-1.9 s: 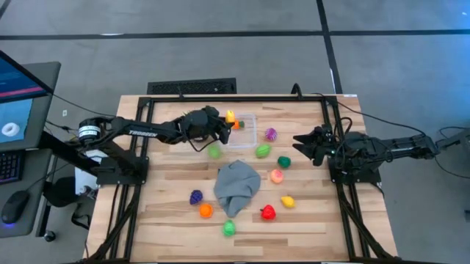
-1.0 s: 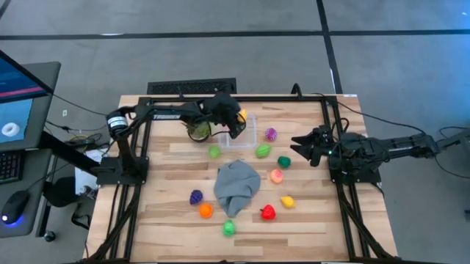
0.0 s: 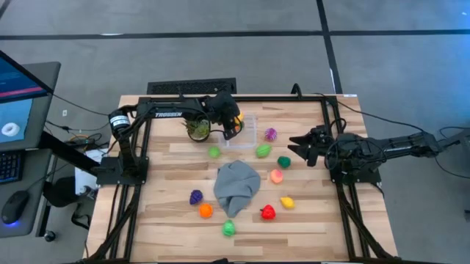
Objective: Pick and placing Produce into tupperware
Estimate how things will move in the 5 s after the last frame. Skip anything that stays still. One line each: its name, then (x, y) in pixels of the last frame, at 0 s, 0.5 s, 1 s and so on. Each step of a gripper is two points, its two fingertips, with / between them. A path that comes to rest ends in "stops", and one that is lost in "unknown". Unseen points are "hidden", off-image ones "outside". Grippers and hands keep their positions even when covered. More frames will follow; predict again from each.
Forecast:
yellow toy banana: (236, 120) (238, 126) (238, 128) (239, 133) stops
robot's left gripper: (235, 119)/(237, 124) (237, 125)/(239, 131) (237, 125)/(238, 132) (239, 125)/(241, 132) (245, 123)/(247, 130) (244, 129)/(244, 136) (222, 126)/(222, 136) (183, 125)/(187, 135) (167, 131)/(173, 141) (165, 138)/(171, 146) (165, 138)/(171, 146)
robot's right gripper: (288, 146)/(290, 138) (288, 146)/(290, 139) (288, 147)/(289, 139) (288, 147)/(289, 139) (288, 149)/(289, 141) (288, 156)/(291, 148) (292, 162)/(297, 151) (291, 164)/(295, 151) (289, 162)/(296, 150) (286, 163)/(294, 153) (281, 165)/(290, 156)

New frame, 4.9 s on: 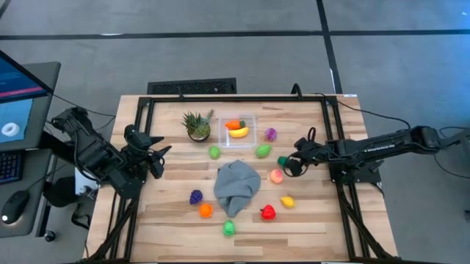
dark green toy vegetable: (284, 162) (284, 162) (284, 162) (284, 162) (284, 162) (284, 161) (281, 160) (275, 157) (271, 153) (268, 141) (264, 132)
robot's right gripper: (282, 165)/(291, 156) (280, 166)/(289, 158) (278, 166)/(287, 159) (279, 165)/(286, 159) (279, 165)/(286, 159) (278, 164)/(285, 159) (275, 164)/(282, 158) (271, 161)/(277, 153) (267, 158)/(272, 149) (264, 145)/(269, 136) (262, 130)/(268, 121)

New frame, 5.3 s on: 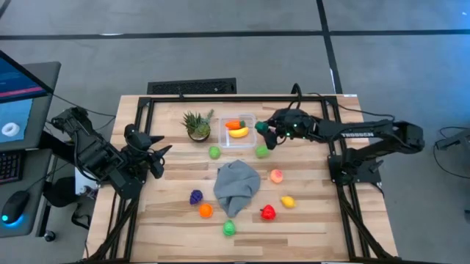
dark green toy vegetable: (261, 127) (245, 124) (239, 123) (234, 122) (232, 122) (232, 123) (232, 123) (231, 125) stops
robot's right gripper: (257, 131)/(263, 123) (241, 127)/(246, 119) (230, 126)/(236, 118) (228, 125)/(235, 118) (228, 127)/(235, 119) (229, 125)/(236, 118) (228, 126)/(235, 119) (228, 130)/(236, 123) stops

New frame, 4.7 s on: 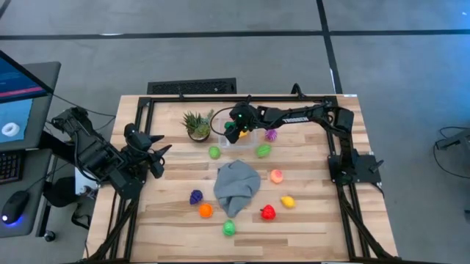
robot's right gripper: (226, 131)/(233, 123) (226, 132)/(234, 122) (225, 132)/(235, 122) (232, 131)/(240, 119) (244, 132)/(251, 120) (261, 138)/(266, 125) (271, 132)/(279, 123) (275, 133)/(277, 120) (276, 134)/(270, 121) (275, 141)/(268, 129) (273, 139)/(266, 127)

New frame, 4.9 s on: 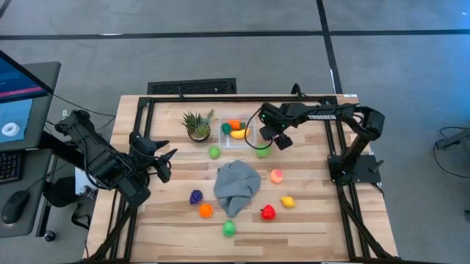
robot's right gripper: (273, 140)/(266, 127) (273, 140)/(266, 128) (273, 139)/(268, 128) (273, 140)/(268, 128) (274, 139)/(269, 127) (274, 140)/(269, 126) (275, 143)/(270, 130) (279, 141)/(275, 129) (279, 141)/(276, 129) (278, 142)/(273, 128) (275, 143)/(270, 129)

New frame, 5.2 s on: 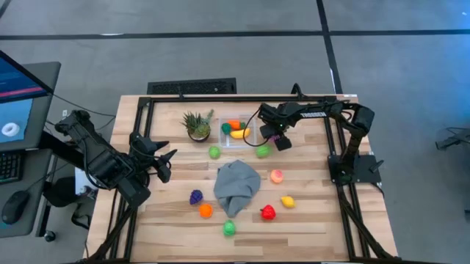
purple striped toy onion: (274, 136) (273, 136) (274, 132) (276, 127) (274, 126) (271, 125) (260, 125) (248, 122) (242, 123) (240, 127) (238, 131)
robot's right gripper: (276, 142)/(271, 130) (276, 142)/(273, 131) (278, 142)/(277, 131) (273, 136)/(274, 125) (272, 132)/(274, 121) (266, 133)/(268, 122) (255, 132)/(257, 120) (243, 129)/(247, 118) (236, 130)/(241, 121) (232, 135)/(236, 125) (234, 141)/(237, 130)

